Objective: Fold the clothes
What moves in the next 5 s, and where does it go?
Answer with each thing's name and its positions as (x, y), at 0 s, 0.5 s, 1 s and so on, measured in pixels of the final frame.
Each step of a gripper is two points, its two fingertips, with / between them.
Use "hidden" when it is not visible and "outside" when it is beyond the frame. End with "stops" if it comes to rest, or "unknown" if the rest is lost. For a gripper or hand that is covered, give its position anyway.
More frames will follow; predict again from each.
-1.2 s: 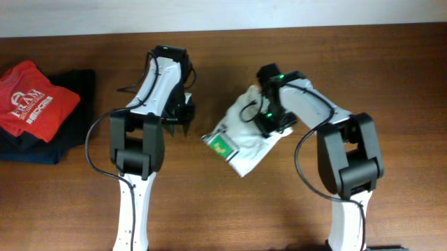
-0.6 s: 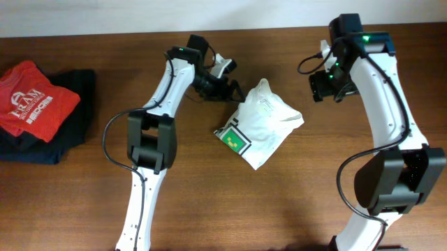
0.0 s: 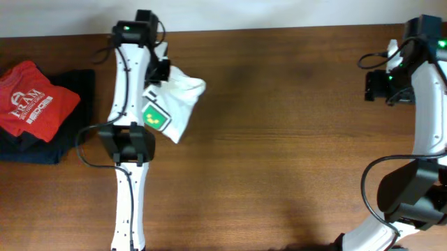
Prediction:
white folded shirt with green print: (168, 102) (58, 99) (27, 110) (22, 116) stops
robot's left gripper: (163, 85)/(164, 85) (38, 85)/(39, 85) outside/(0, 97) (45, 93)/(84, 82) (90, 161)/(132, 152) (75, 222)/(122, 208) (75, 222)/(122, 208) (75, 222)/(122, 208) (71, 203)/(119, 191) (118, 160)/(156, 159) (121, 160)/(158, 160)
robot's right gripper: (367, 96)/(398, 99) (369, 97)/(400, 100) (369, 97)/(400, 100) (349, 105)/(384, 112) (328, 155)/(367, 153) (328, 174)/(369, 168) (311, 151)/(351, 141) (309, 155)/(346, 148) stops

